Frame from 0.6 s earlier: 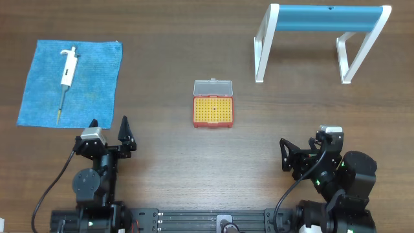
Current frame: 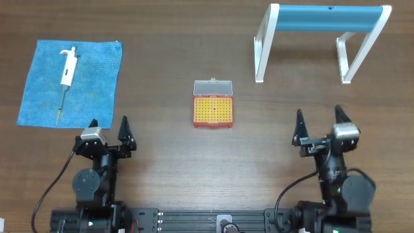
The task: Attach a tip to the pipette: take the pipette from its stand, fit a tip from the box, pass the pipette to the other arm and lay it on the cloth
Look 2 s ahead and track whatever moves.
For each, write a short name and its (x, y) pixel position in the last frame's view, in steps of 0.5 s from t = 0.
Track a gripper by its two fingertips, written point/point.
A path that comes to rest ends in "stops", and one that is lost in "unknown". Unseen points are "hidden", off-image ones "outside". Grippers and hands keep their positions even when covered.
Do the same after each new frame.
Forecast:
robot's right gripper: (299, 111)/(332, 107) (292, 120)/(322, 118) stops

